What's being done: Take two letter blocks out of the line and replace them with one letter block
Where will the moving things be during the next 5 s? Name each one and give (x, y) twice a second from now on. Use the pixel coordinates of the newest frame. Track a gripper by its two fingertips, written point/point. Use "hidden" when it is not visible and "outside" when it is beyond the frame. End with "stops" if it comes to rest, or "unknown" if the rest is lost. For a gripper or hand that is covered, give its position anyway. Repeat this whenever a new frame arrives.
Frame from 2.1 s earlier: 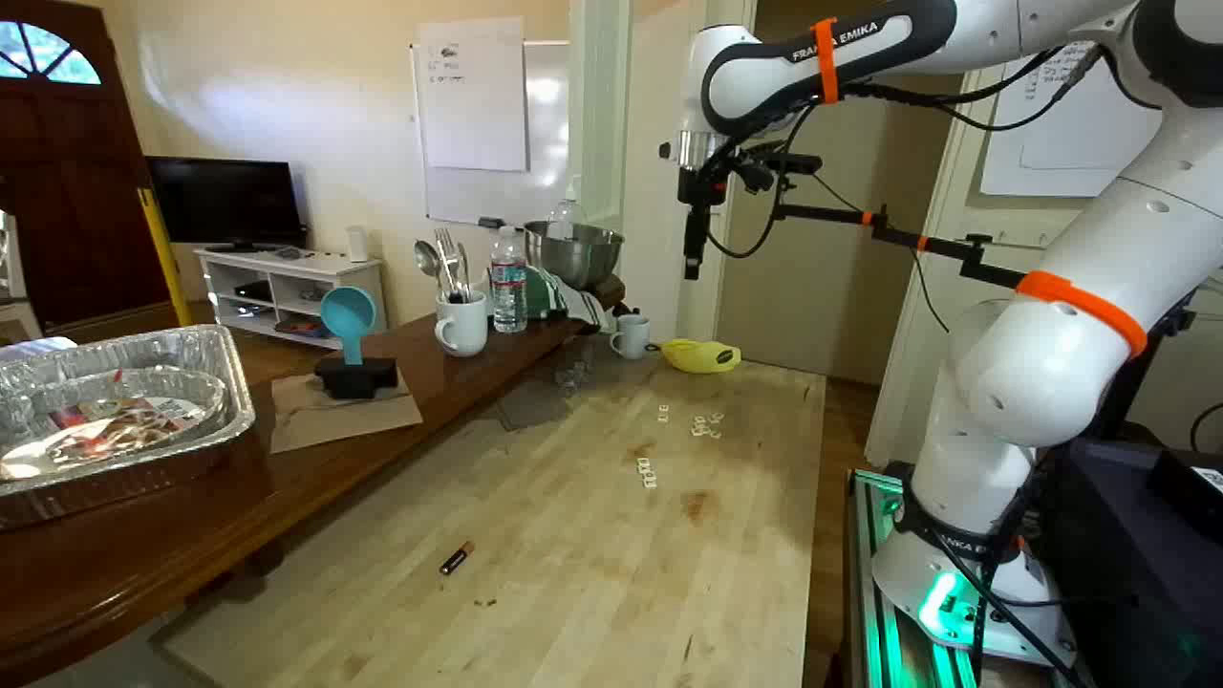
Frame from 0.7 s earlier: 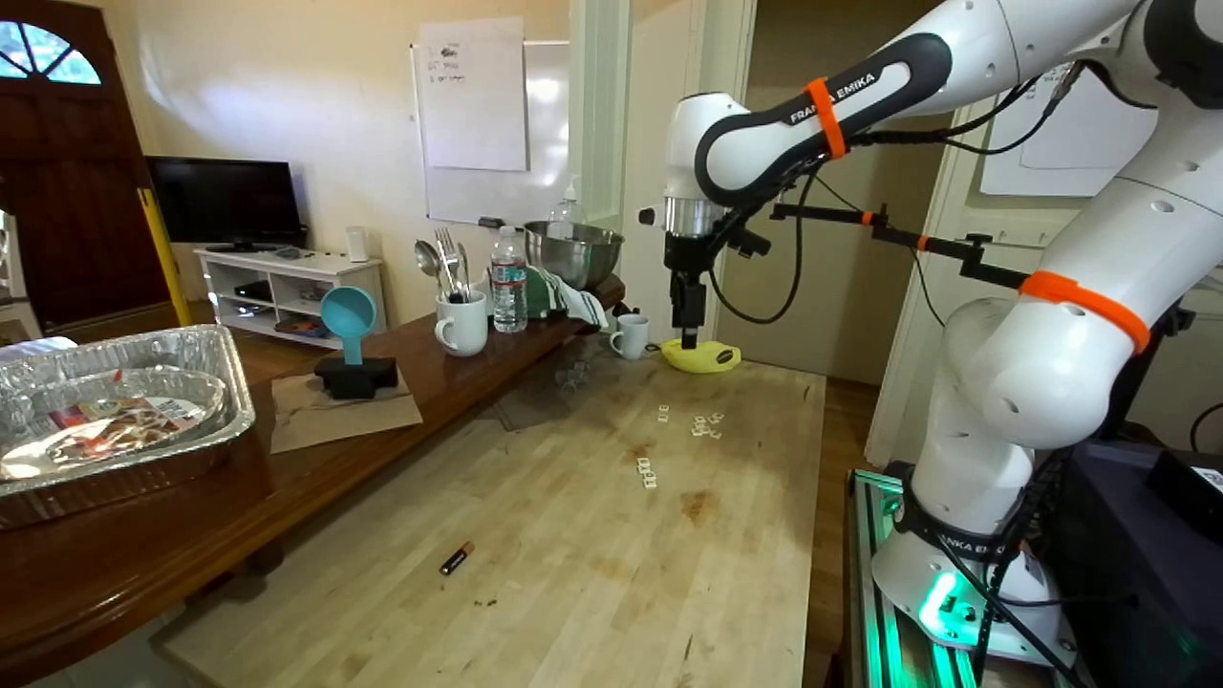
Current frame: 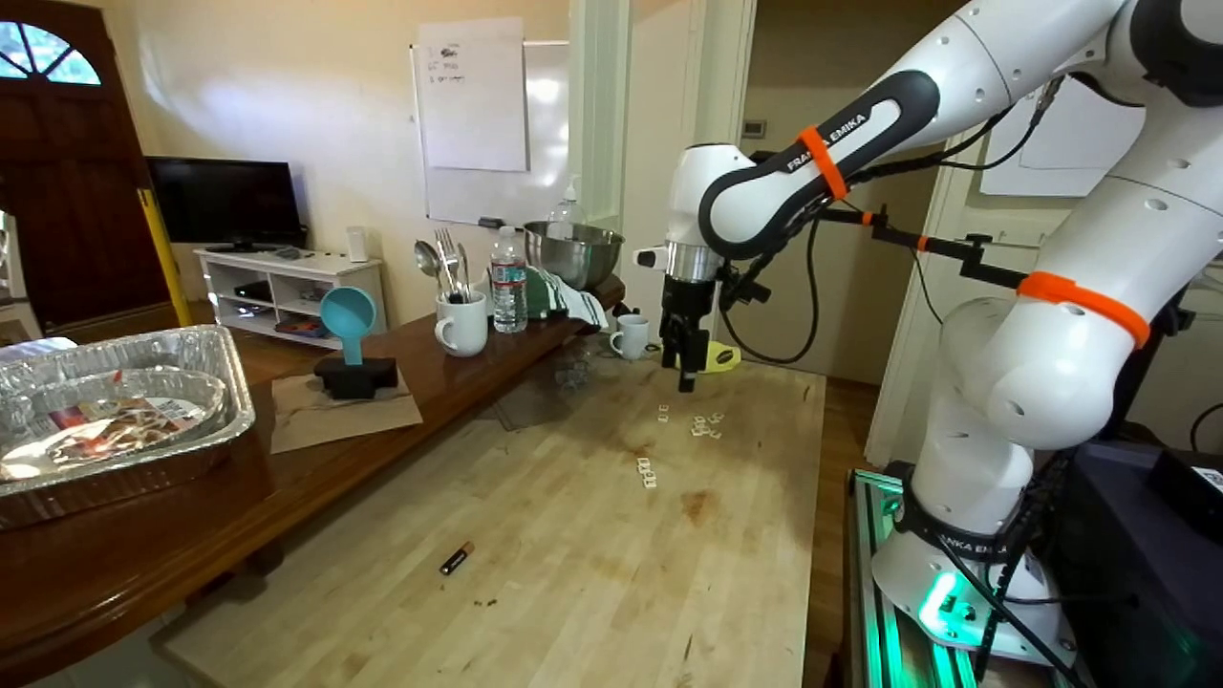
gripper: (669, 368)/(686, 391) (668, 376)/(684, 399) (665, 409)/(675, 430) (662, 440)/(664, 446) (653, 459)/(653, 459) (644, 465)/(644, 466) (639, 464)/(639, 464) (638, 466)/(638, 466) (640, 462)/(640, 462) (640, 446)/(640, 446) (641, 449)/(641, 450)

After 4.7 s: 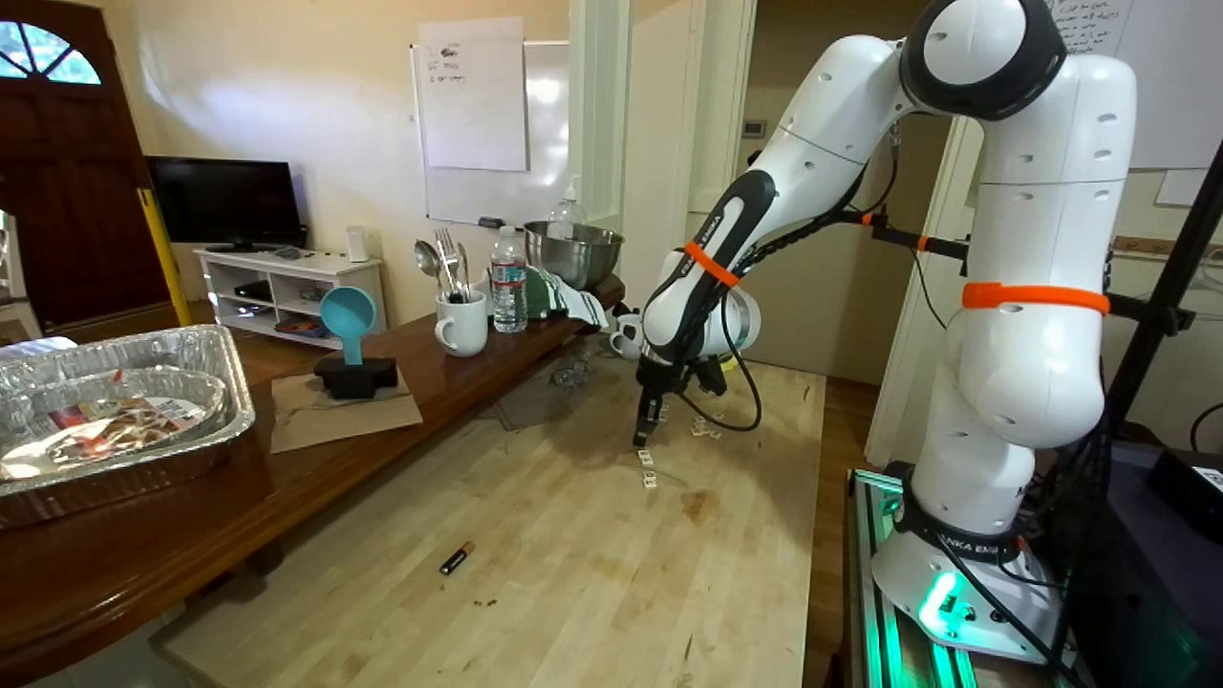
small white letter tile: (646, 461) (646, 461) (646, 461) (646, 461) (647, 462) (649, 460) (659, 449) (663, 441) stops
gripper: (639, 444)/(639, 444) (640, 450)/(640, 451) (637, 448)/(637, 449) (643, 448)/(643, 448) (650, 458)/(650, 458) (652, 461)/(652, 461) (663, 446)/(663, 447) (666, 433)/(666, 433) (662, 415)/(662, 415) (672, 394)/(672, 395) (695, 389)/(695, 389)

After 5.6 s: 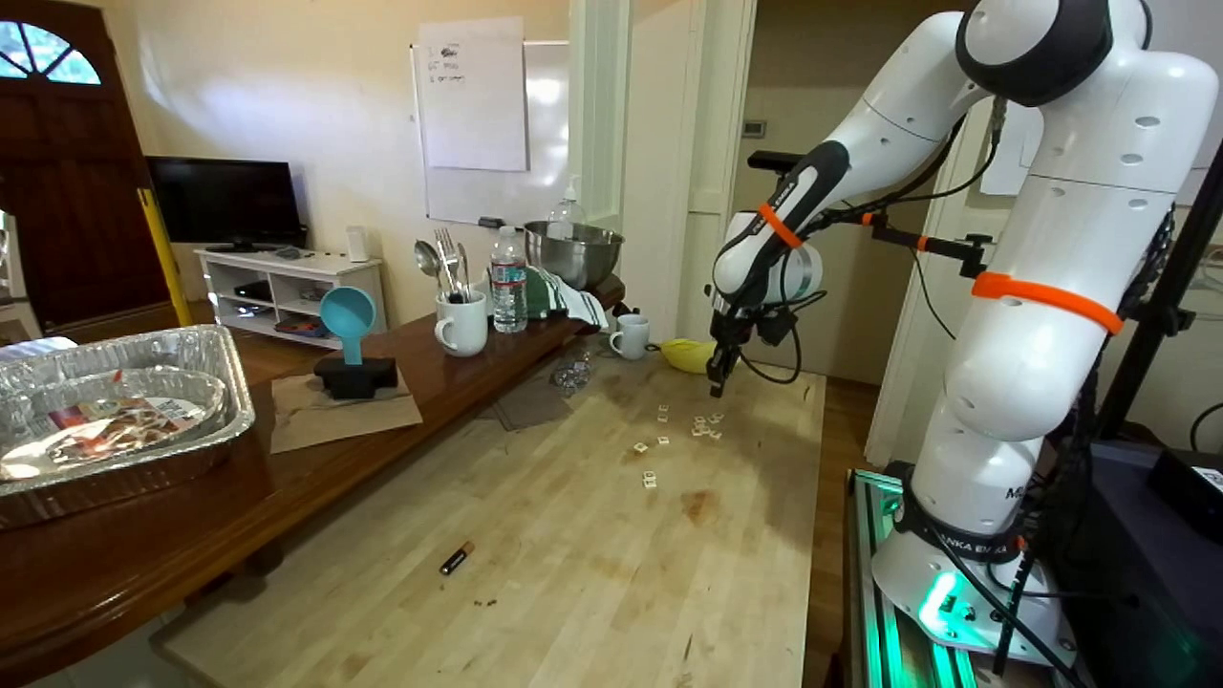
small white letter tile: (719, 417) (719, 417) (719, 417) (719, 417) (720, 418) (724, 420) (728, 425) (728, 431) (727, 436) (718, 443) (705, 452)
gripper: (717, 396)/(716, 396) (725, 401)/(725, 401) (724, 409)/(724, 409) (723, 415)/(723, 415) (723, 415)/(723, 415) (729, 416)/(729, 416) (733, 421)/(733, 422) (735, 429)/(735, 429) (733, 434)/(733, 434) (725, 442)/(725, 442) (712, 450)/(712, 450)

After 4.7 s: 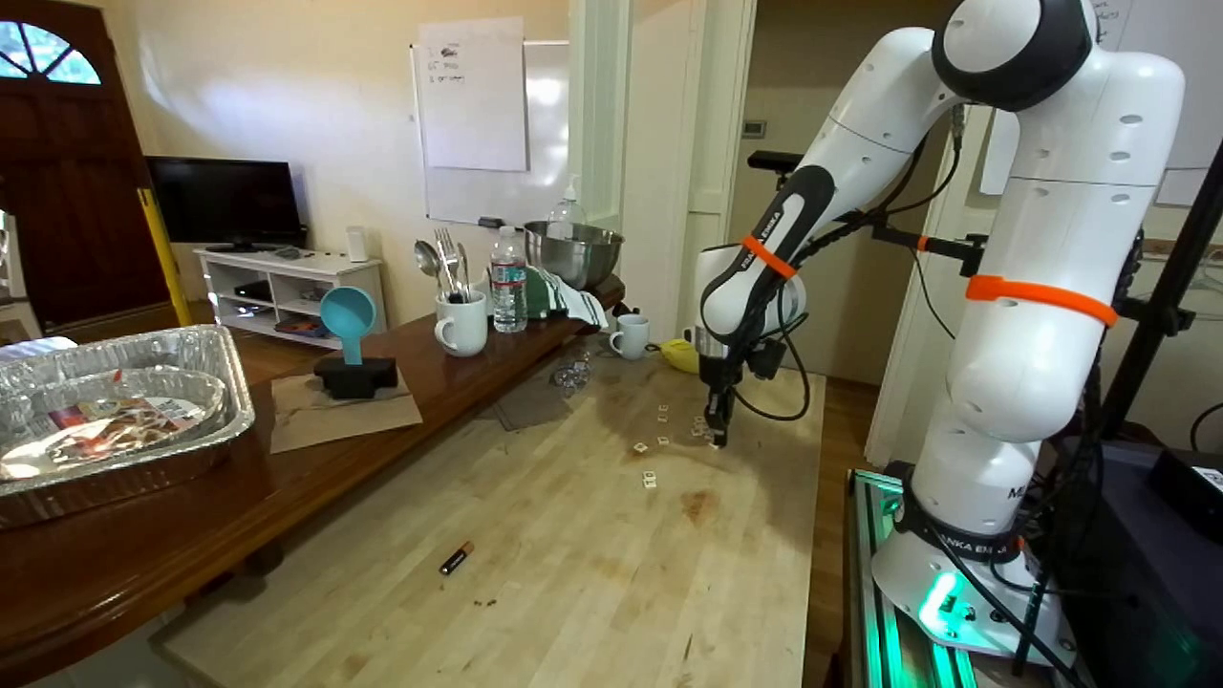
small white letter tile: (715, 445) (700, 455) (689, 460) (677, 466) (667, 470) stops
gripper: (721, 444)/(721, 444) (708, 453)/(708, 454) (696, 460)/(696, 461) (685, 465)/(684, 465) (674, 468)/(673, 468) stops

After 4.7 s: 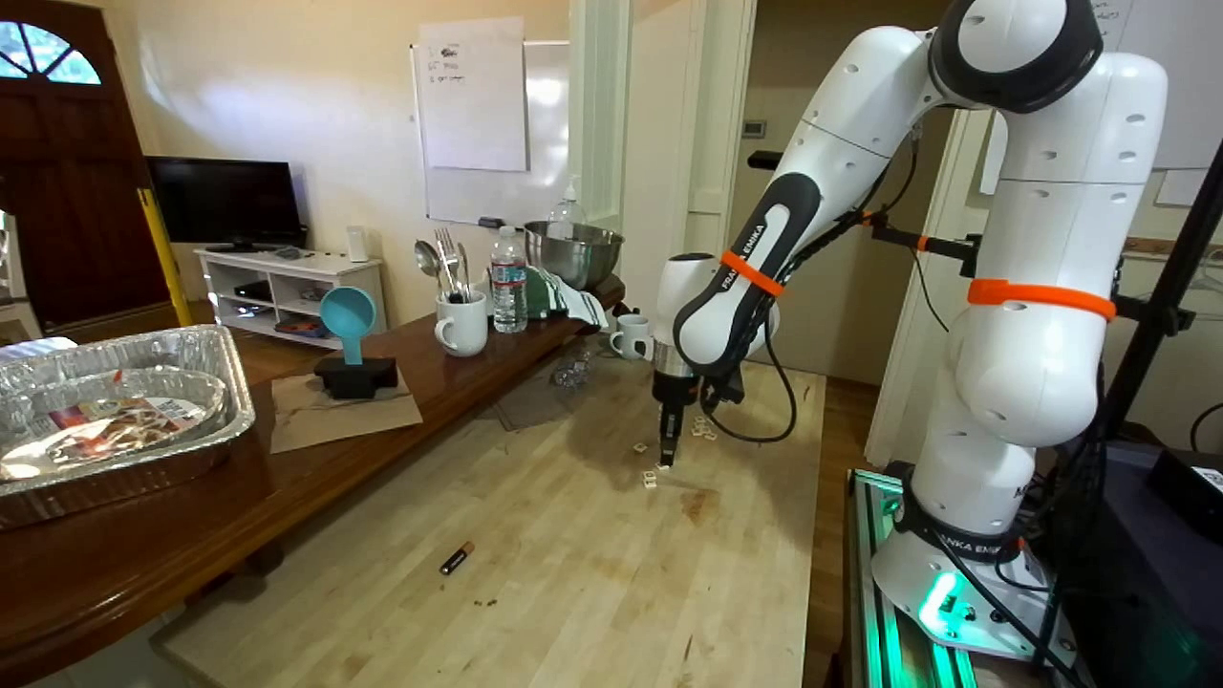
gripper: (667, 462)/(667, 463) (664, 463)/(664, 463) (659, 464)/(659, 464) (656, 465)/(656, 465) (655, 465)/(655, 465) (655, 466)/(655, 466) (654, 466)/(654, 466) (653, 467)/(653, 468) (650, 465)/(650, 466) (645, 458)/(645, 458) (642, 448)/(642, 449)

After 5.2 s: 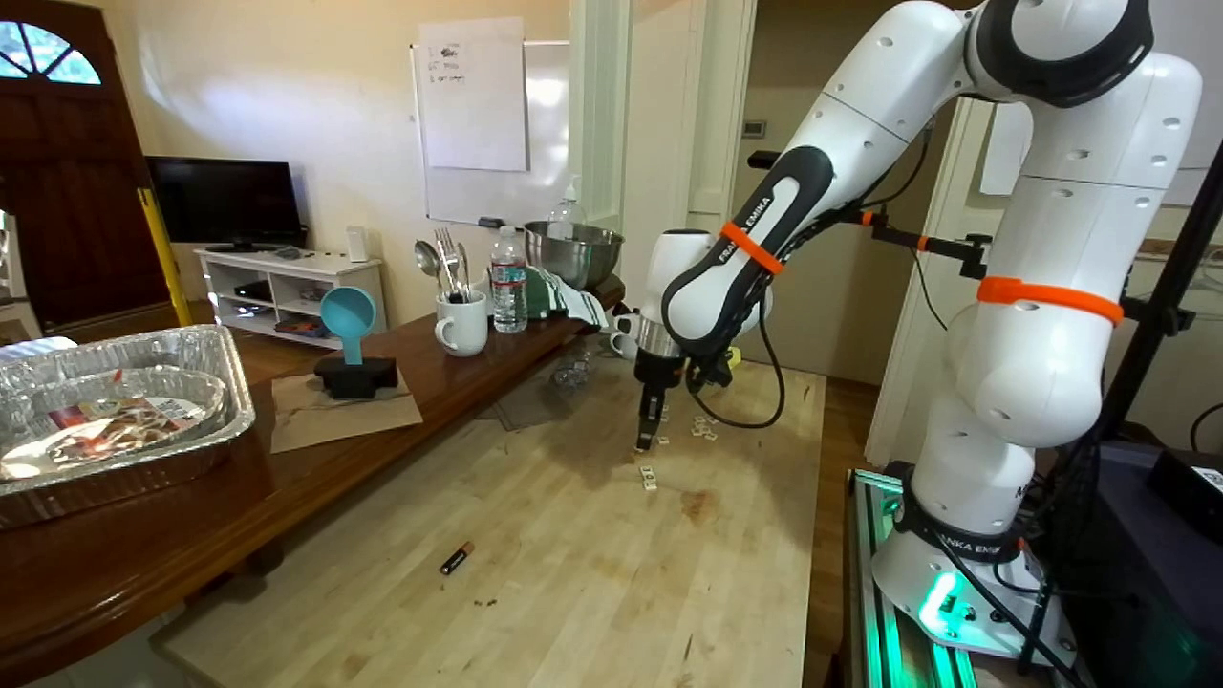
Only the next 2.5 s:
gripper: (644, 447)/(643, 447) (651, 444)/(652, 454) (647, 431)/(655, 457) (651, 426)/(662, 456) stops

